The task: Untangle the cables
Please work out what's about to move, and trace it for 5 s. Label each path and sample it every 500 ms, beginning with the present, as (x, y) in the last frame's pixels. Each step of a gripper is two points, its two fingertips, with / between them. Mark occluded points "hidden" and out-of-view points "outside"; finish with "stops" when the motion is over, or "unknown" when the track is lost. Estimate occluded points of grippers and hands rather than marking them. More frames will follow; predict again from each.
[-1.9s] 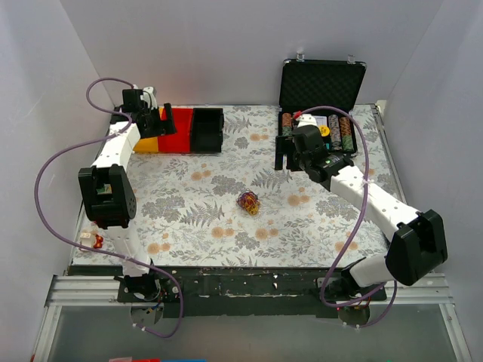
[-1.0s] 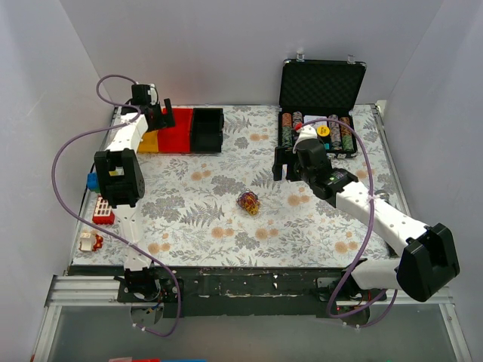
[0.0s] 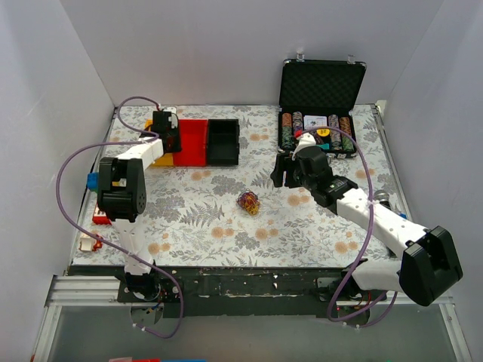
joined yellow, red and black bins: (191, 143) (204, 155) (210, 163) (212, 164) (216, 167) (222, 175) (228, 183) (235, 190) (242, 193) stops
multicoloured tangle of thin cables: (248, 202) (248, 202) (248, 202) (246, 203) (244, 207) (246, 215) (248, 223) (250, 230) stops
thin purple cable: (248, 201) (248, 201) (248, 201) (245, 201) (244, 206) (246, 214) (248, 222) (250, 228) stops
robot's left gripper: (173, 149)/(179, 149) (189, 164)/(195, 164) (190, 180)/(211, 179) (193, 178)/(207, 177) (193, 184)/(200, 184) (195, 186)/(202, 187) (198, 192)/(206, 194) (214, 200)/(226, 205) (218, 203)/(238, 213) (218, 173)/(241, 184) (208, 182)/(230, 193)
robot's right gripper: (271, 175)/(289, 172) (263, 190)/(281, 186) (249, 203)/(267, 198) (243, 215)/(245, 215) (250, 229)/(253, 228) (246, 202)/(259, 198) (258, 186)/(273, 184) (275, 186)/(283, 185) (281, 182)/(289, 182) (254, 192)/(271, 187) (251, 230)/(259, 227)

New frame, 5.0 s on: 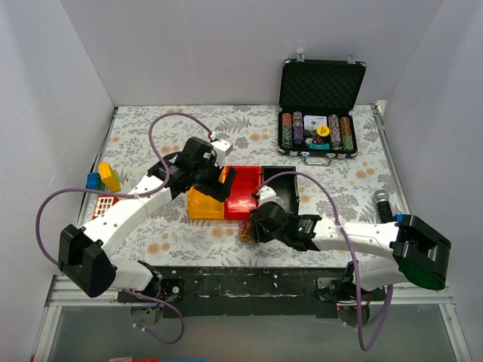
multicoloured tangle of thin cables: (250, 231) (245, 238) (253, 244) (254, 245) (255, 242) (247, 237) (240, 238) (240, 238) (239, 238) (249, 237) (265, 241)
thin purple cable: (250, 229) (245, 237) (253, 243) (255, 244) (256, 241) (249, 235) (243, 237) (243, 237) (242, 237) (249, 235) (263, 239)
robot's left gripper: (208, 183)/(229, 195) (218, 197)/(235, 212) (240, 229)/(248, 246) (245, 241)/(250, 249) (252, 242)/(253, 243) (244, 238)/(245, 239) (236, 241)/(237, 242) (237, 241)/(237, 242) (237, 241)/(238, 242) (238, 237)/(239, 238) (227, 235)/(229, 239)
robot's right gripper: (251, 232)/(257, 229) (251, 244)/(251, 244) (261, 250)/(261, 250) (264, 251)/(264, 251) (265, 251)/(265, 251) (271, 248)/(271, 248) (266, 244)/(276, 241) (249, 235)/(259, 231) (252, 233)/(252, 233) (272, 230)/(272, 230) (277, 220)/(277, 220)

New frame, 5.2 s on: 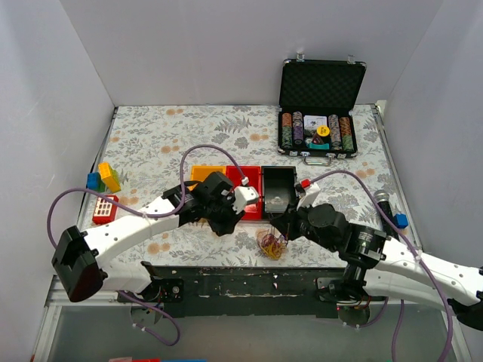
multicoloured tangle of thin cables: (272, 244) (242, 238) (250, 238) (233, 241) (232, 240) (229, 238) (232, 234) (237, 230) (248, 232) (250, 243) (249, 245)
thin purple cable: (271, 241) (242, 236) (249, 236) (232, 239) (231, 238) (228, 236) (230, 232) (233, 227) (243, 223) (243, 206) (227, 185)
robot's left gripper: (230, 228)/(232, 232) (237, 211)/(243, 227) (241, 212)/(250, 237) (251, 223)/(251, 224) (248, 222)/(248, 223) (247, 219)/(248, 220) (248, 217)/(248, 218) (250, 213)/(251, 214) (252, 202)/(252, 204) (252, 168)/(253, 169) (228, 106)/(229, 107)
robot's right gripper: (271, 220)/(271, 220) (253, 204)/(253, 204) (242, 203)/(242, 203) (239, 202)/(239, 202) (256, 214)/(267, 208) (248, 239)/(260, 232) (238, 244)/(247, 234) (233, 239)/(239, 233) (245, 236)/(245, 236) (260, 256)/(260, 256) (261, 261)/(261, 261)

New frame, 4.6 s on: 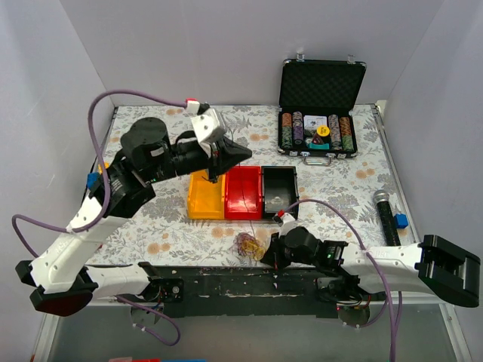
multicoloured tangle of thin cables: (250, 246) (248, 245) (247, 243) (246, 243) (253, 242) (260, 242) (262, 242) (262, 242) (261, 242) (259, 242) (258, 236)
thin purple cable: (242, 201) (222, 180) (201, 159) (192, 144) (203, 174) (216, 224) (220, 245) (220, 246) (220, 246) (219, 241) (226, 216)
robot's left gripper: (251, 151)/(252, 152) (218, 91)/(219, 93) (152, 2)/(155, 3) outside outside (223, 174)/(224, 178) (236, 193)/(237, 225) (247, 231)/(242, 253) (243, 242)/(243, 244) (238, 235)/(238, 237) (247, 194)/(247, 196)
robot's right gripper: (261, 259)/(261, 259) (261, 261)/(261, 261) (259, 261)/(259, 261) (259, 262)/(259, 262) (264, 261)/(264, 261) (277, 258)/(277, 258) (278, 258)/(278, 258) (277, 258)/(277, 258) stops

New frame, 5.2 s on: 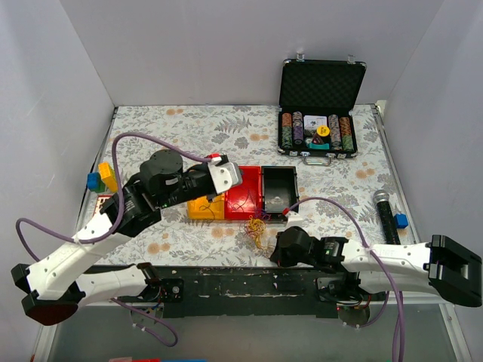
thin purple cable: (230, 201) (216, 165) (204, 152) (202, 134) (200, 115) (174, 103) (159, 87) (188, 93) (196, 98) (188, 97) (197, 113)
robot's left gripper: (243, 171)/(243, 173) (231, 124)/(232, 125) (203, 116)/(205, 117) (180, 60)/(181, 62) (174, 24)/(176, 25) outside outside (176, 17)/(178, 19) (185, 30)/(188, 31) (170, 19)/(172, 20) (186, 53)/(188, 54)

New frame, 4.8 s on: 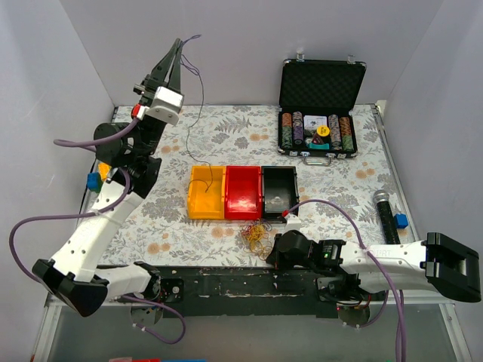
thin purple cable: (195, 112) (198, 113) (194, 103) (201, 125) (205, 146) (207, 164) (210, 171) (213, 177) (211, 184) (209, 190) (204, 190)
robot's left gripper: (180, 39)/(182, 40) (189, 50)/(191, 51) (177, 25)/(179, 27) (187, 55)/(189, 56) (200, 83)/(201, 84) (207, 122)/(208, 123) (213, 129)/(215, 130) (215, 153)/(216, 154) (207, 164)/(208, 164) (205, 177)/(206, 178) (210, 184)/(211, 185)

